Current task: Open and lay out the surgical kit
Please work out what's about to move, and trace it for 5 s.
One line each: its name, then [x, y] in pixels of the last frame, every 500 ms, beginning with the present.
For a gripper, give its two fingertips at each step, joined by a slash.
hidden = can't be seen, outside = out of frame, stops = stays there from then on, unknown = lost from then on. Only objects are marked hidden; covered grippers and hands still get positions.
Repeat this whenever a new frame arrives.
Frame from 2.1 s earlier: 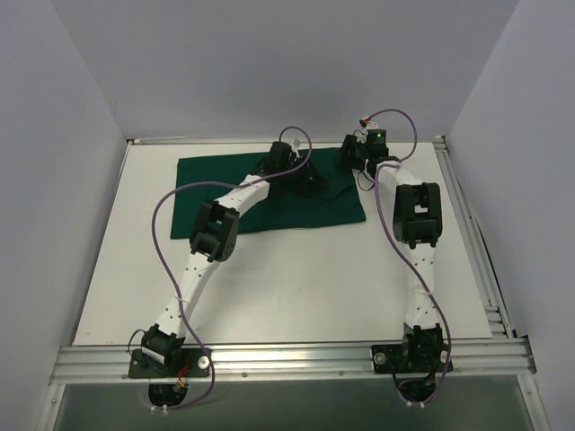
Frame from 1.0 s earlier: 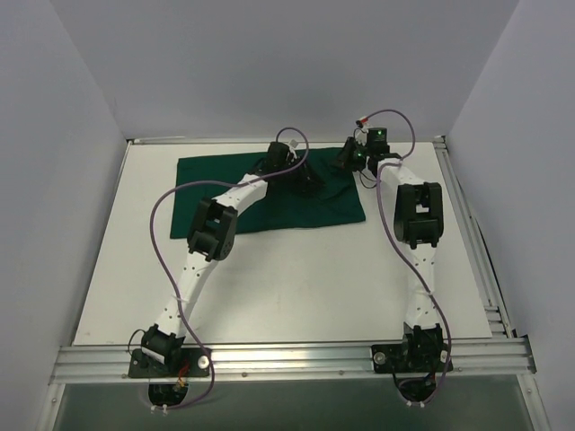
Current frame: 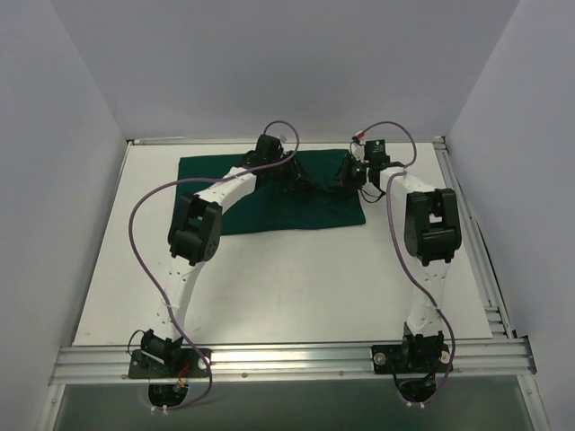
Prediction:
robot's left gripper: [306, 186]/[314, 180] [308, 164]/[315, 158] [312, 180]/[319, 173] [312, 183]/[318, 177] [310, 183]/[317, 177] [311, 183]/[317, 177] [311, 183]/[317, 177] [311, 183]/[316, 178] [310, 183]/[316, 177] [304, 170]/[311, 164] [279, 170]/[287, 163]
robot's right gripper: [330, 186]/[330, 186] [326, 190]/[329, 191] [324, 191]/[332, 194] [337, 177]/[349, 186] [341, 176]/[353, 190] [340, 179]/[352, 193] [339, 183]/[351, 197] [338, 184]/[349, 196] [330, 184]/[336, 192] [328, 185]/[329, 187] [329, 187]/[329, 188]

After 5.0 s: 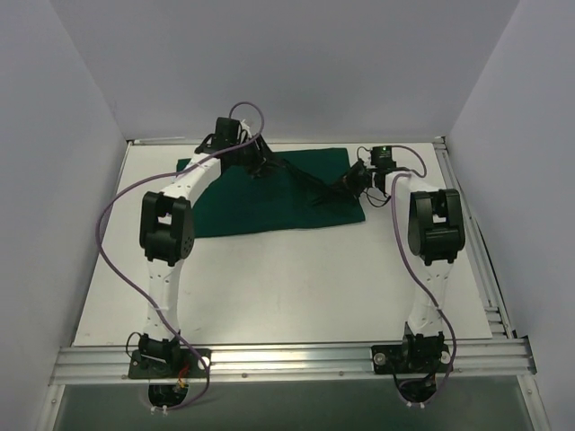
dark green surgical cloth: [266, 191] [266, 191] [266, 191] [267, 192] [267, 192] [267, 192] [267, 192] [267, 192] [267, 193] [267, 197] [269, 216]
robot's left gripper: [276, 172]/[284, 164] [238, 186]/[248, 172] [241, 197]/[249, 179] [240, 197]/[247, 181] [237, 200]/[242, 182] [239, 180]/[242, 163] [239, 177]/[243, 162] [237, 183]/[240, 175] [228, 184]/[228, 184] [229, 227]/[229, 227] [231, 275]/[231, 275]
robot's right gripper: [328, 187]/[329, 187] [323, 180]/[323, 180] [318, 194]/[319, 194] [338, 204]/[338, 205] [338, 206]/[339, 206] [338, 207]/[338, 208] [338, 207]/[338, 207] [338, 207]/[338, 208] [339, 204]/[339, 204] [346, 220]/[347, 221] [364, 248]/[365, 248]

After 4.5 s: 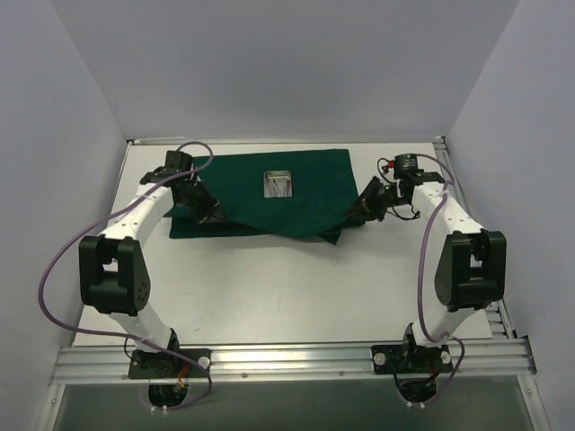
dark green surgical cloth: [267, 196] [269, 215] [271, 234] [272, 243] [272, 243] [272, 243] [273, 234] stops
robot's left gripper: [228, 218]/[228, 218] [231, 269]/[231, 269] [229, 296]/[231, 295] [224, 298]/[238, 285] [238, 235]/[238, 235] [221, 236]/[221, 236] [224, 228]/[224, 228] [215, 225]/[215, 225] [214, 220]/[214, 219] [218, 248]/[218, 248] [213, 250]/[213, 250]
robot's right gripper: [344, 216]/[345, 216] [362, 245]/[363, 245] [371, 272]/[371, 272] [374, 262]/[393, 271] [358, 227]/[358, 227] [346, 235]/[346, 235] [339, 215]/[339, 215] [353, 214]/[353, 214] [340, 221]/[340, 221] [330, 255]/[330, 255] [364, 254]/[364, 254]

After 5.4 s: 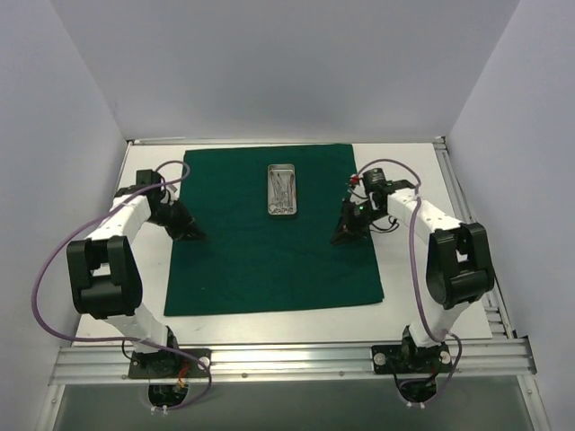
metal instrument tray: [282, 189] [282, 189] [282, 189] [282, 189] [282, 189] [282, 189] [284, 190] [289, 190] [307, 198] [328, 188] [325, 179]
steel surgical scissors: [281, 193] [281, 193] [281, 193] [281, 193] [281, 193] [281, 193] [284, 191] [289, 192] [307, 200] [328, 190] [324, 181]
robot's left gripper: [206, 238]/[207, 238] [205, 266]/[205, 266] [188, 225]/[200, 217] [186, 217]/[210, 203] [181, 219]/[207, 206] [183, 220]/[208, 207] [182, 222]/[206, 210] [184, 225]/[206, 214] [188, 226]/[209, 215] [193, 227]/[213, 216] [199, 230]/[218, 220]
robot's right gripper: [333, 243]/[333, 243] [336, 274]/[336, 274] [315, 189]/[321, 191] [298, 199]/[309, 201] [295, 200]/[306, 201] [293, 202]/[300, 203] [295, 202]/[296, 202] [299, 202]/[300, 202] [322, 210]/[322, 210] [344, 201]/[345, 201] [351, 196]/[352, 196]

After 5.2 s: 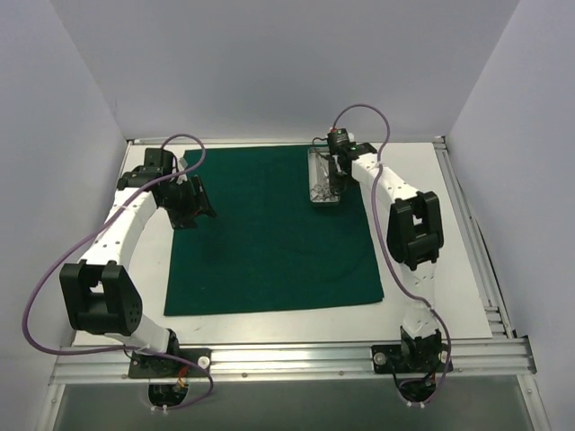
metal instrument tray: [323, 175] [255, 198] [232, 191] [228, 199] [228, 204] [233, 205] [231, 205] [219, 200] [200, 199] [196, 203] [196, 203]
steel surgical scissors: [323, 178] [255, 201] [232, 193] [228, 201] [228, 206] [233, 207] [231, 207] [219, 200] [200, 200] [196, 203] [196, 204]
robot's left gripper: [197, 226]/[217, 216] [181, 213]/[199, 203] [191, 211]/[207, 203] [209, 202]/[225, 195] [205, 204]/[219, 199] [209, 207]/[222, 203] [219, 209]/[220, 209] [210, 201]/[210, 201] [183, 201]/[183, 201] [179, 206]/[188, 205] [177, 193]/[188, 192]
robot's right gripper: [336, 188]/[336, 188] [267, 210]/[267, 210] [242, 207]/[242, 207] [234, 215]/[239, 215] [251, 209]/[259, 210] [294, 175]/[307, 176] [311, 185]/[323, 186] [312, 187]/[325, 188] [314, 191]/[326, 193] stops

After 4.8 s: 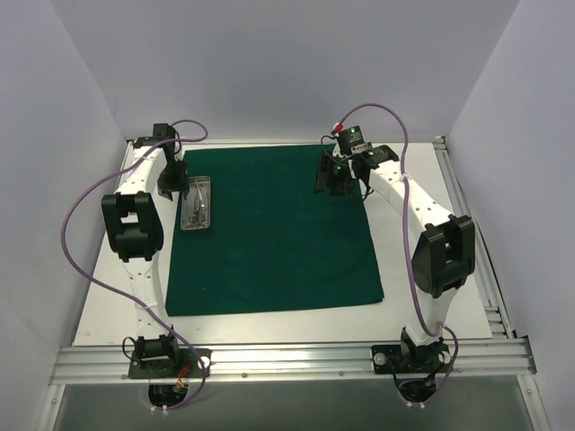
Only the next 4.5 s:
steel surgical scissors: [196, 204] [196, 204] [196, 204] [196, 204] [196, 204] [196, 204] [194, 197] [222, 192] [249, 188] [271, 186]
robot's left gripper: [173, 200]/[187, 198] [195, 192]/[203, 191] [195, 204]/[203, 202] [194, 212]/[202, 211] [195, 212]/[199, 211] [195, 212]/[198, 211] [193, 204]/[196, 203] [222, 198]/[224, 197] [265, 196]/[267, 195] [274, 196]/[275, 195]
robot's right gripper: [316, 191]/[328, 193] [318, 196]/[331, 197] [324, 195]/[336, 197] [326, 196]/[339, 198] [326, 196]/[339, 199] [325, 196]/[338, 199] [323, 197]/[336, 199] [292, 187]/[305, 191] [264, 191]/[273, 195] [267, 177]/[271, 180]

